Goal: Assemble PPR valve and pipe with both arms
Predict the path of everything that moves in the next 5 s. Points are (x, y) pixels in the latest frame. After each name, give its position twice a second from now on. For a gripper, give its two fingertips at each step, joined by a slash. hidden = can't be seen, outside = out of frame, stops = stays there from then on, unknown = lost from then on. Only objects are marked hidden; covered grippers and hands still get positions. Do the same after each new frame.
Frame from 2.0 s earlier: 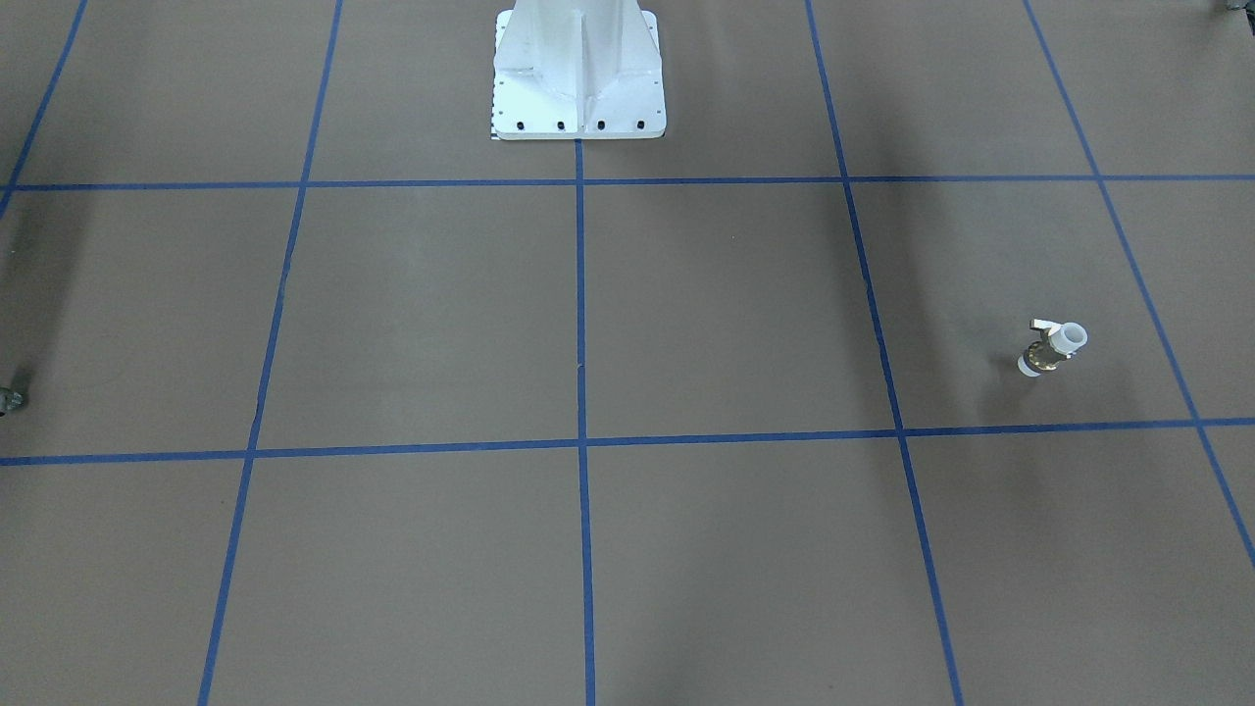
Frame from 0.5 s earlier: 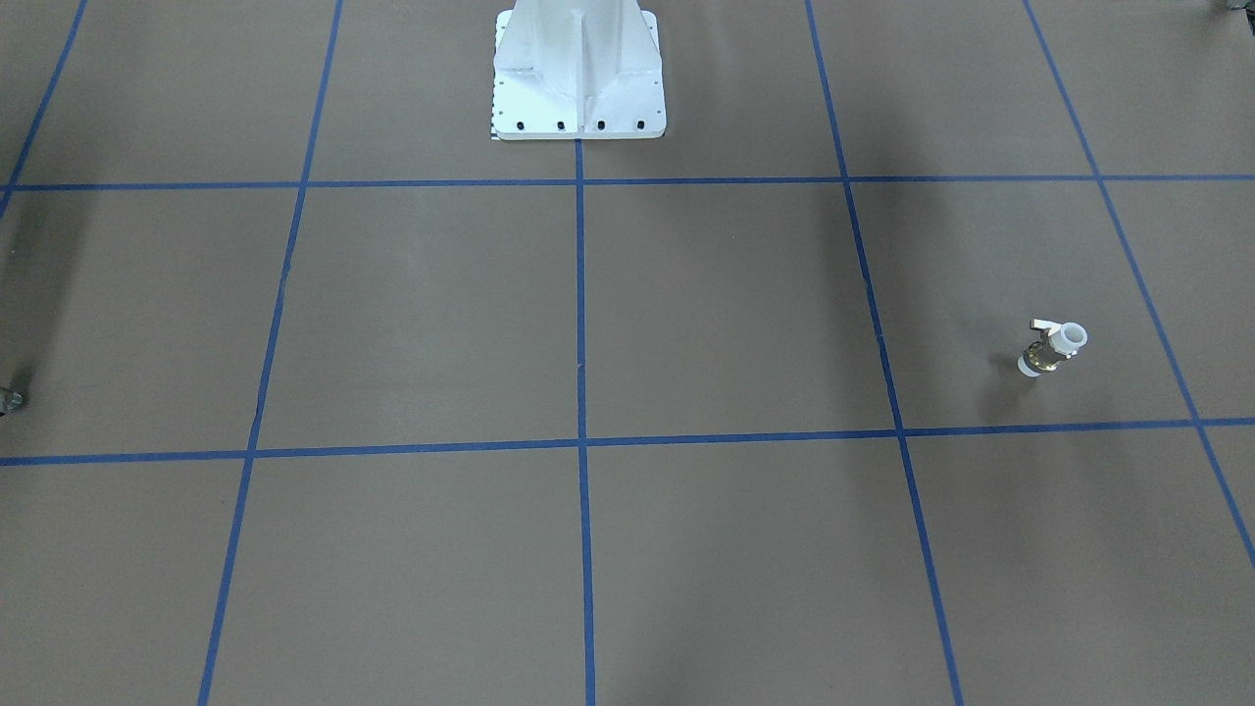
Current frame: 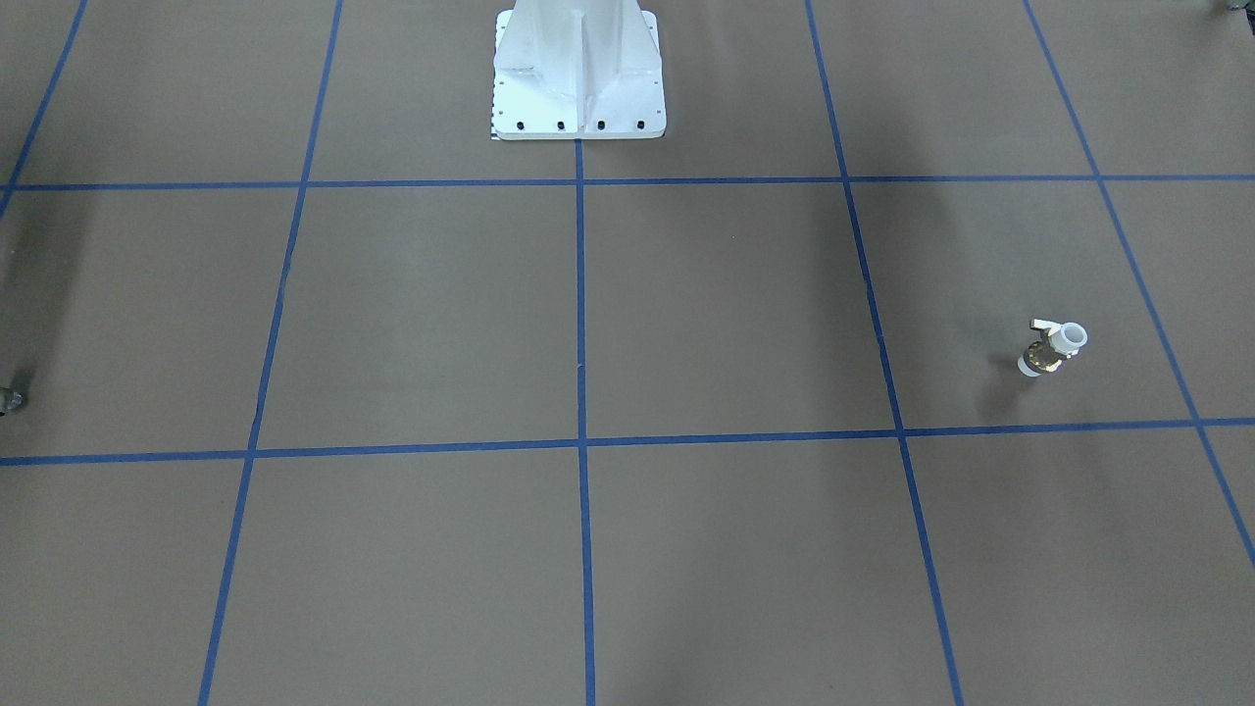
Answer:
white and brass PPR valve: (1051, 349) (1051, 349) (1051, 349) (1051, 349) (1051, 349) (1051, 349) (1051, 349) (1051, 349) (1051, 349) (983, 351) (901, 353)
robot's left gripper: outside outside outside/(1252, 235) (1214, 264)/(1139, 259) (1128, 298)/(1054, 295) (1104, 326)/(1034, 320) (1102, 334)/(1033, 329) (1097, 337)/(1036, 332) (1092, 337)/(1039, 334) (1074, 336)/(1043, 334) (1035, 347)/(1001, 345)

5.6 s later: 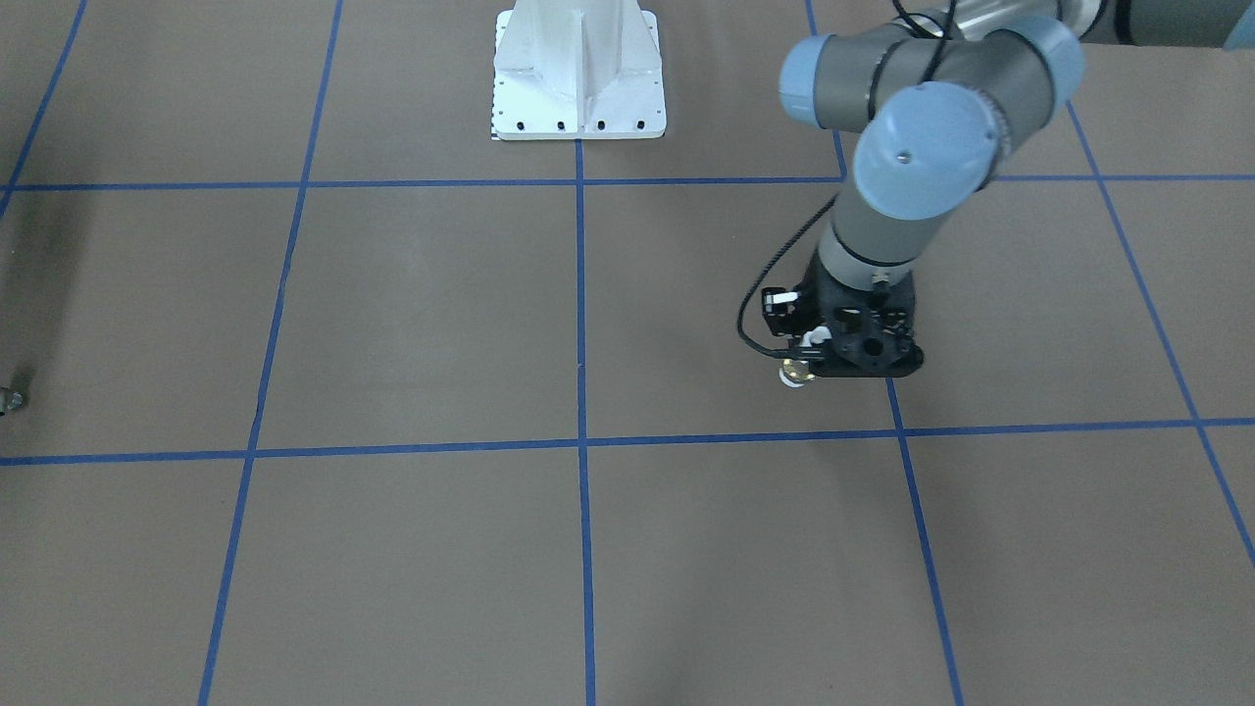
white and brass PPR valve: (806, 355) (722, 357) (639, 359) (578, 362) stops
robot's left gripper: (831, 343)/(795, 343) (682, 356)/(646, 355) (612, 356)/(579, 352) (600, 359)/(567, 354) (601, 356)/(569, 351) (600, 354)/(568, 350) (601, 357)/(565, 351) (607, 350)/(540, 339) (638, 314)/(558, 302) (796, 274)/(710, 261) (839, 267)/(751, 255)

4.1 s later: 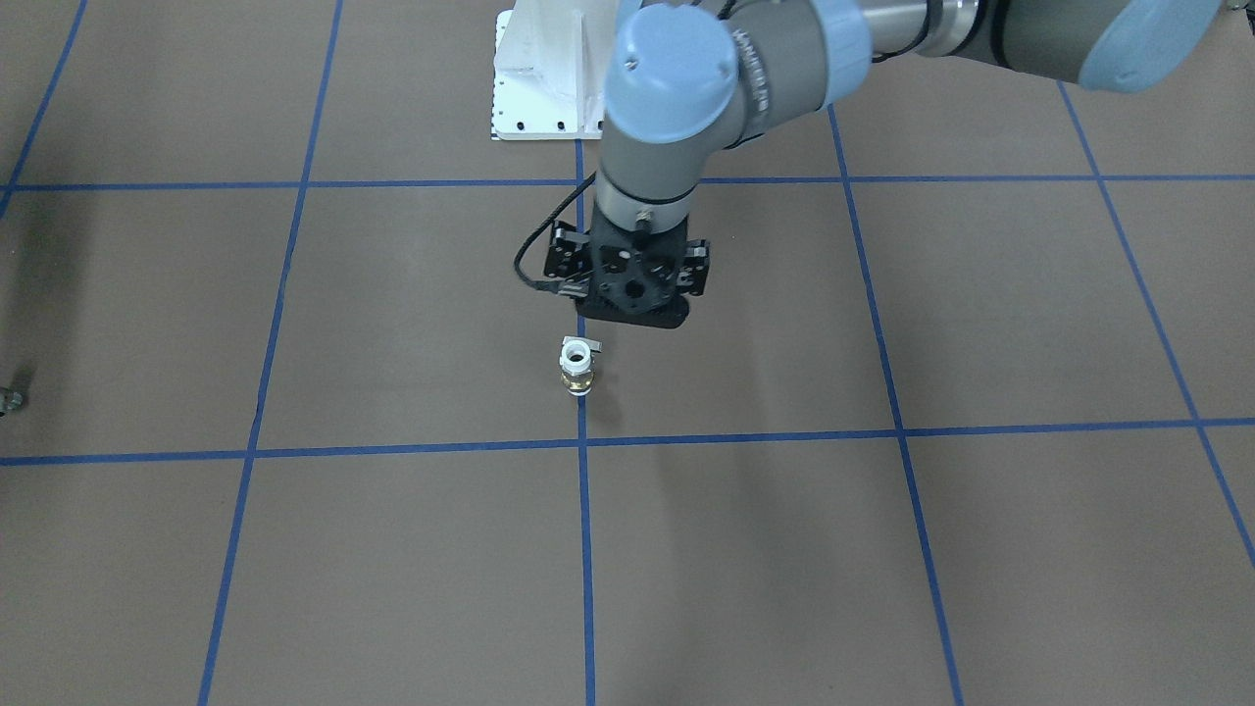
small chrome pipe fitting: (10, 400) (10, 400) (10, 400) (10, 400) (10, 400) (10, 400) (10, 400) (111, 397) (248, 394) (382, 390) hidden
robot's left gripper: (662, 304)/(581, 292) (813, 271)/(726, 258) (840, 268)/(753, 255) (845, 268)/(758, 257) (845, 268)/(758, 256) (844, 267)/(757, 255) (843, 265)/(756, 252) (853, 261)/(766, 249) (999, 269)/(908, 251) (1167, 270)/(1073, 247) (1187, 269)/(1096, 248)
robot's right gripper: outside outside outside (8, 383)/outside (13, 385)/outside (9, 390)/outside outside outside (57, 432)/(23, 438) (402, 377)/(371, 378) (576, 331)/(549, 331)

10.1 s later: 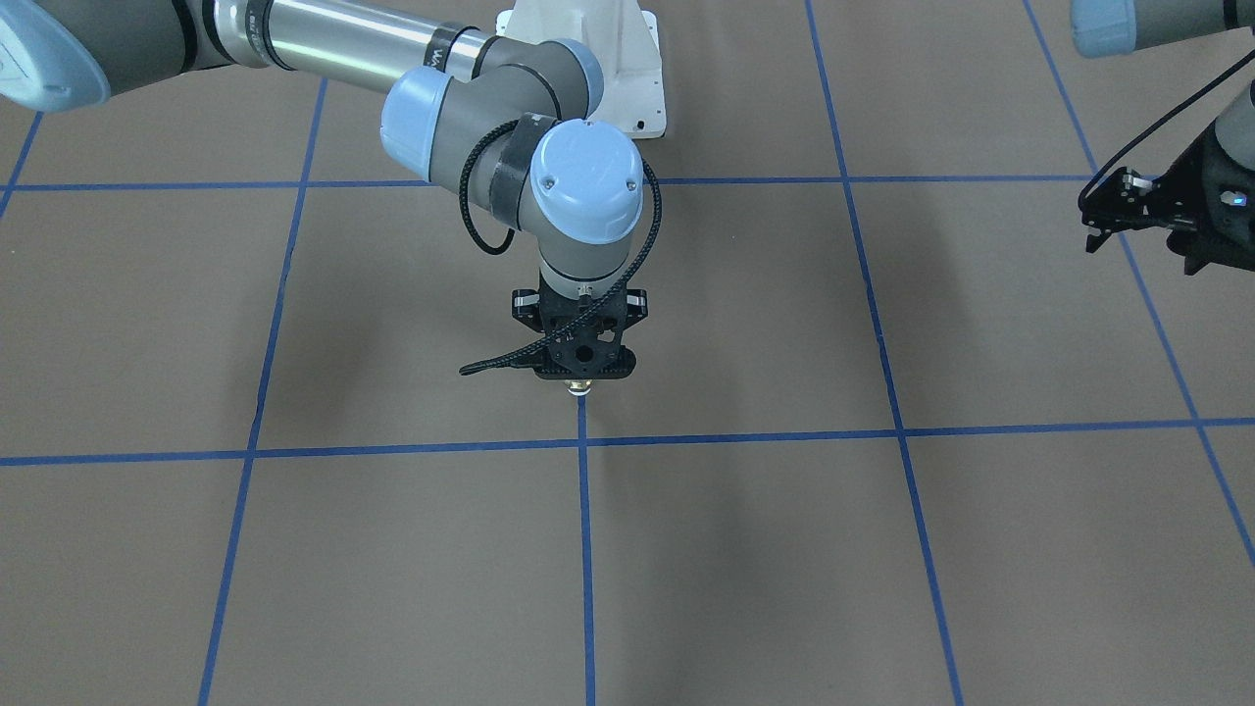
robot's left gripper: (1184, 268)/(1093, 247) (1184, 268)/(1093, 247) (1183, 267)/(1092, 246) (1183, 267)/(1092, 246) (1184, 267)/(1093, 246) (1189, 259)/(1098, 237) outside/(1187, 224) outside outside stops
robot's right gripper: (593, 352)/(568, 352) (592, 353)/(567, 352) (589, 354)/(565, 353) (595, 354)/(556, 354) (607, 352)/(547, 351) (563, 319)/(469, 317) (249, 301)/(138, 309) outside outside outside outside

